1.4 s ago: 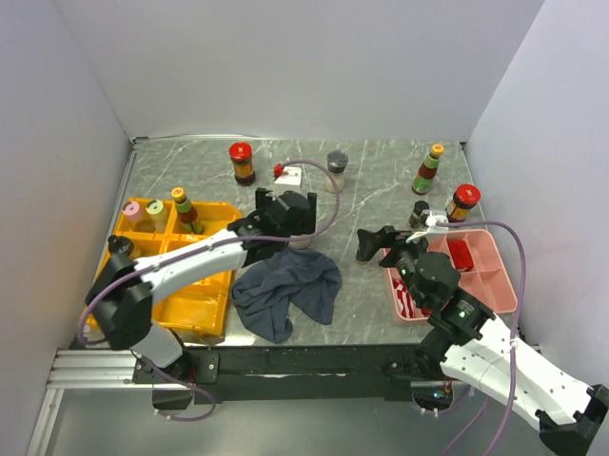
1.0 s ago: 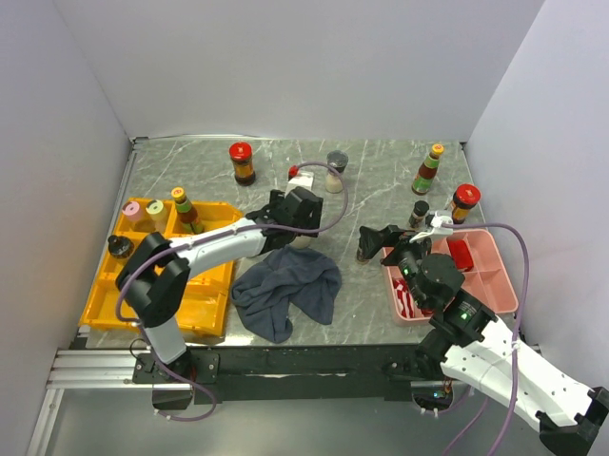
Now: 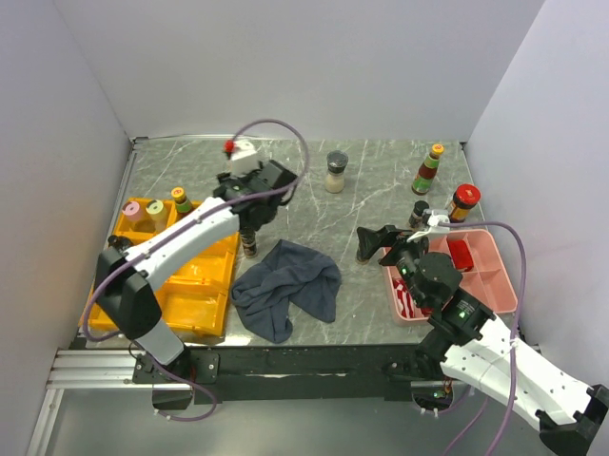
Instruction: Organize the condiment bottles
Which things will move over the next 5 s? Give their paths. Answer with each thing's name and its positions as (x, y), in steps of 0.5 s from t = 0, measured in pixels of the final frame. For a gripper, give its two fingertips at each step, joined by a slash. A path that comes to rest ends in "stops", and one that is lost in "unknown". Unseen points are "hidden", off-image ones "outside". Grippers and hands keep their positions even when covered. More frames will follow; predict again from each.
robot's left gripper: (230, 198)/(251, 190) (162, 229)/(178, 213) (136, 241)/(146, 222) (130, 240)/(138, 220) (125, 242)/(132, 222) (123, 240)/(131, 221) (122, 239)/(130, 220) (121, 239)/(129, 220) (121, 239)/(130, 220) (123, 236)/(132, 218) (123, 246)/(136, 229)
robot's right gripper: (358, 227)/(389, 228) (356, 229)/(387, 229) (354, 230)/(385, 229) (353, 230)/(384, 230) (352, 230)/(384, 230) (352, 230)/(383, 230) (350, 231)/(381, 231) (347, 232)/(378, 231) (345, 231)/(376, 229) (344, 227)/(376, 225) (350, 225)/(381, 223)

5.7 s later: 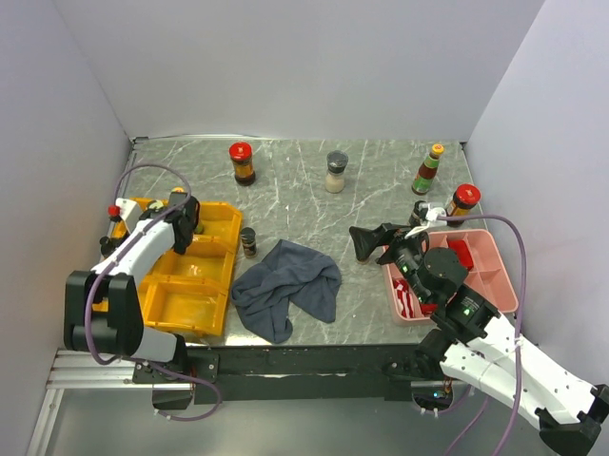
robot's left gripper: (130, 261)/(140, 244) (132, 267)/(146, 243) (138, 228)/(162, 200) (215, 211)/(249, 207) (236, 224)/(262, 224) (242, 234)/(257, 234) (232, 233)/(247, 231) (209, 219)/(223, 212) (165, 237)/(176, 225) (162, 252)/(171, 239) (163, 253)/(171, 240)

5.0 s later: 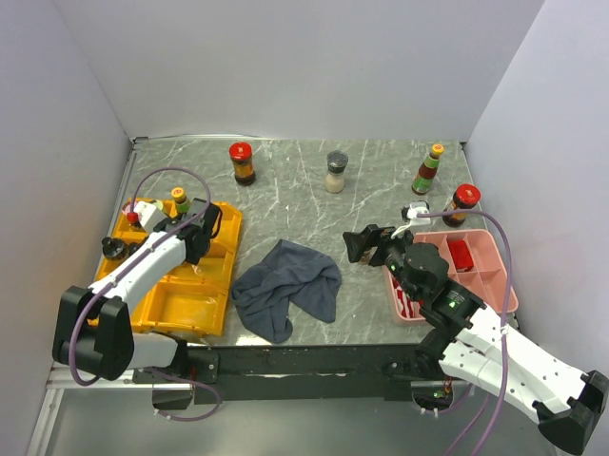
small black-lidded spice jar: (364, 250) (364, 250) (364, 250) (364, 250) (363, 249) (363, 248) (343, 233) (317, 220) (302, 223) stops
robot's left gripper: (163, 253)/(171, 240) (160, 260)/(173, 241) (154, 249)/(175, 221) (199, 215)/(229, 200) (231, 217)/(263, 211) (216, 211)/(248, 205) (212, 216)/(244, 210) (208, 220)/(240, 211) (208, 221)/(241, 212) (225, 209)/(257, 201) (259, 202)/(291, 201)
robot's right gripper: (345, 232)/(376, 229) (345, 232)/(376, 229) (345, 233)/(376, 229) (347, 233)/(380, 234) (361, 237)/(387, 241) (357, 240)/(379, 242) (347, 231)/(362, 231) (298, 217)/(313, 214) (289, 219)/(314, 215) (307, 208)/(340, 207) (350, 224)/(381, 226)

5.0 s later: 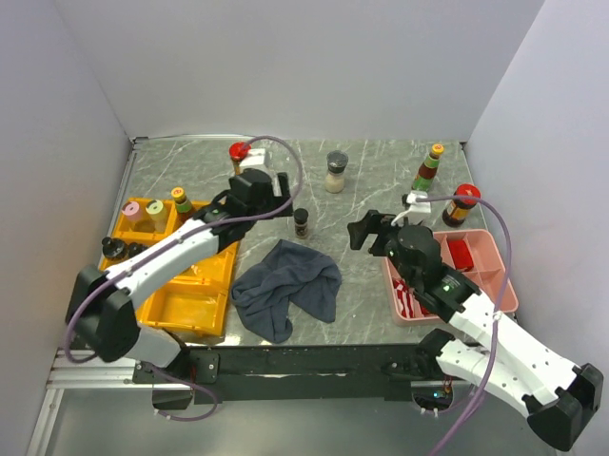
small black-lidded spice jar: (302, 223) (302, 223) (301, 223) (298, 223) hidden (228, 237) hidden hidden hidden (194, 256) (194, 256)
robot's left gripper: (260, 202)/(291, 201) (294, 211)/(316, 213) (292, 213)/(311, 215) (289, 211)/(303, 212) (256, 211)/(270, 206) (203, 232)/(215, 223) (180, 242)/(192, 231) (180, 251)/(191, 241) (180, 254)/(193, 241) (179, 246)/(201, 226) (208, 215)/(239, 201)
robot's right gripper: (350, 224)/(381, 226) (353, 221)/(384, 223) (354, 219)/(385, 222) (353, 219)/(384, 222) (352, 220)/(383, 222) (349, 222)/(380, 224) (346, 223)/(377, 225) (346, 223)/(377, 225) (345, 224)/(376, 225) (345, 224)/(376, 225) (347, 210)/(377, 219)

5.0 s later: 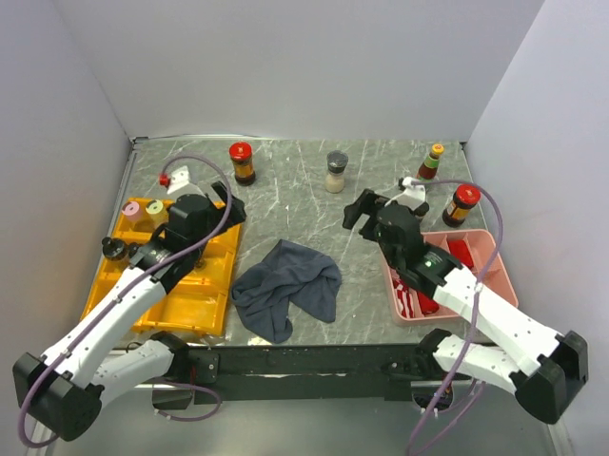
small black-lidded spice jar: (418, 214) hidden (418, 214) (417, 213) (416, 211) (362, 206) (312, 222) stops
robot's left gripper: (212, 216)/(242, 203) (247, 224)/(276, 225) (260, 231)/(291, 238) (252, 228)/(284, 234) (246, 227)/(279, 231) (225, 224)/(259, 222) (210, 227)/(244, 221) (209, 227)/(243, 220) (210, 227)/(244, 220) (251, 212)/(285, 212) (287, 208)/(319, 211)
robot's right gripper: (347, 208)/(378, 218) (392, 195)/(422, 213) (410, 196)/(432, 211) (411, 198)/(430, 210) (415, 199)/(428, 207) (357, 197)/(371, 200) (304, 212)/(318, 212) (299, 215)/(318, 213) (297, 207)/(328, 205) (338, 203)/(370, 212) (370, 207)/(398, 221)

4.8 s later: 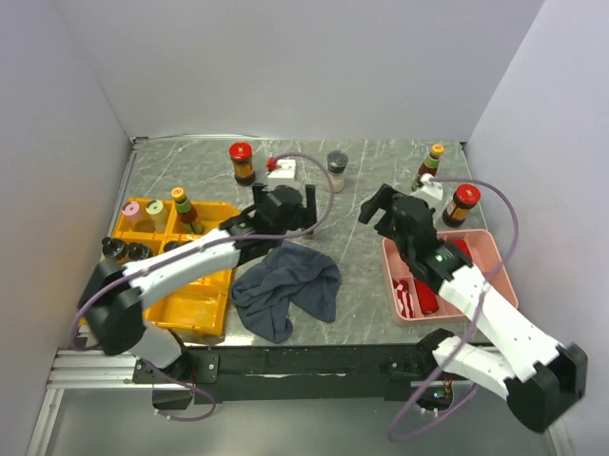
small black-lidded spice jar: (308, 223) hidden (307, 223) hidden hidden hidden hidden hidden hidden (216, 256) (216, 256)
robot's left gripper: (277, 206)/(311, 208) (301, 214)/(326, 218) (298, 215)/(317, 217) (294, 214)/(308, 215) (257, 211)/(272, 207) (212, 242)/(225, 235) (201, 250)/(214, 243) (200, 252)/(213, 244) (197, 256)/(218, 245) (205, 238)/(235, 222) (250, 221)/(279, 217)
robot's right gripper: (364, 205)/(394, 218) (376, 204)/(403, 218) (374, 203)/(401, 217) (369, 206)/(396, 218) (365, 208)/(392, 220) (362, 209)/(390, 221) (361, 210)/(389, 221) (361, 210)/(389, 222) (360, 211)/(388, 222) (356, 210)/(385, 221) (390, 181)/(420, 198)

